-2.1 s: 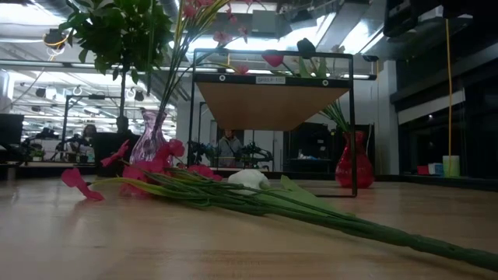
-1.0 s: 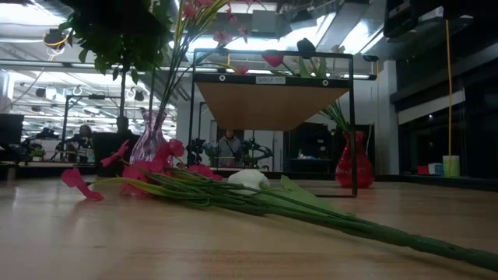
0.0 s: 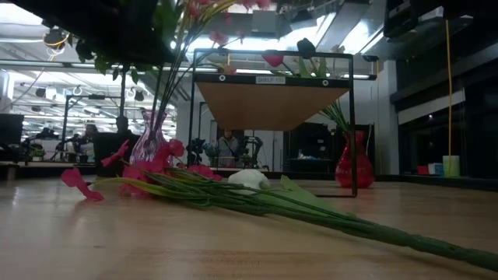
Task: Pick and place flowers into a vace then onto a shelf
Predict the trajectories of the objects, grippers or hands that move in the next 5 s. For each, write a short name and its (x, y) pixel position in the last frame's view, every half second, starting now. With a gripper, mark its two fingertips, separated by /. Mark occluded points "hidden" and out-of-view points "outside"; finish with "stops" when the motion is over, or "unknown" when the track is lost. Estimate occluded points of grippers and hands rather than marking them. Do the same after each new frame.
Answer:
robot's left gripper: (165, 60)/(174, 58) (155, 25)/(163, 20) outside outside outside outside outside outside outside stops
robot's right gripper: outside outside outside outside outside (394, 66)/(369, 87) (357, 189)/(341, 181) (334, 219)/(327, 203) (323, 200)/(316, 189) (314, 206)/(312, 194) (307, 205)/(309, 195)

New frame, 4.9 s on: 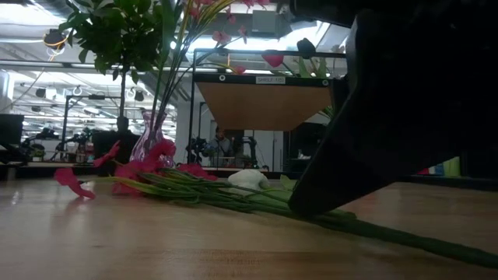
bright pink flower bunch: (243, 202) (243, 202) (223, 200) (187, 178) (174, 102) (154, 16) (148, 2) hidden hidden hidden hidden
robot's right gripper: (307, 205)/(308, 194) (313, 228)/(316, 212) (314, 241)/(316, 229) (327, 224)/(327, 223) (343, 100)/(343, 100) (346, 10)/(346, 11) outside outside outside outside outside

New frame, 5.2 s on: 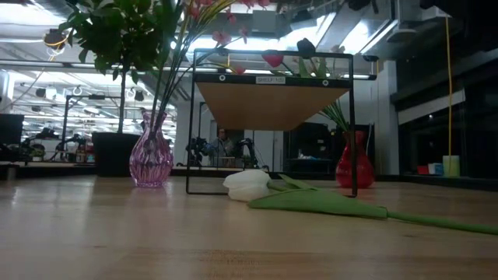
robot's left gripper: outside outside outside outside outside outside outside outside outside outside (144, 10)/(144, 10)

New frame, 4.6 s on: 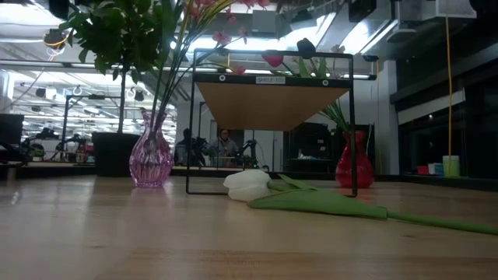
bright pink flower bunch: (144, 2) (144, 6) (144, 10) (145, 19) (146, 30) (147, 39) (148, 43) (147, 45) (145, 48) (143, 54) (143, 54)
robot's left gripper: outside (148, 15)/(148, 15) (157, 39)/(157, 39) (158, 47)/(158, 47) (163, 71)/(163, 71) (164, 87)/(164, 87) (158, 80)/(164, 78) (152, 75)/(161, 72) (148, 74)/(156, 72) (139, 75)/(145, 73) (124, 67)/(125, 64)

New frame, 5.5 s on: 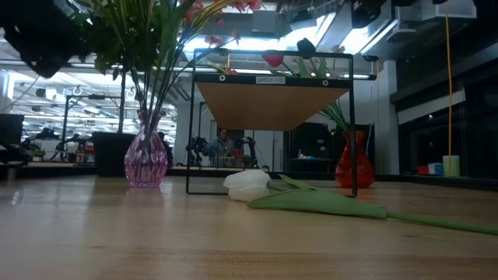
white tulip: (338, 205) (338, 205) (338, 205) (338, 205) (338, 205) (338, 205) (338, 205) (338, 205) (338, 205) (337, 205) (333, 192)
robot's left gripper: (97, 54)/(86, 38) outside outside outside outside outside outside outside outside outside outside
robot's right gripper: outside outside outside outside outside (450, 59)/(431, 71) (454, 119)/(421, 124) (413, 190)/(402, 181) (420, 234)/(413, 220) (433, 247)/(431, 243) (429, 227)/(429, 227)

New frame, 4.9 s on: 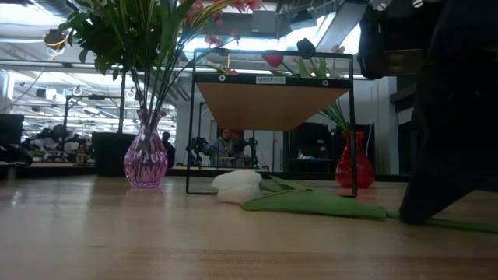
white tulip: (333, 205) (333, 141) hidden hidden hidden (400, 2) (360, 2) (341, 2) stops
robot's right gripper: (430, 242)/(430, 241) (420, 148)/(420, 148) outside outside outside outside outside outside outside outside outside

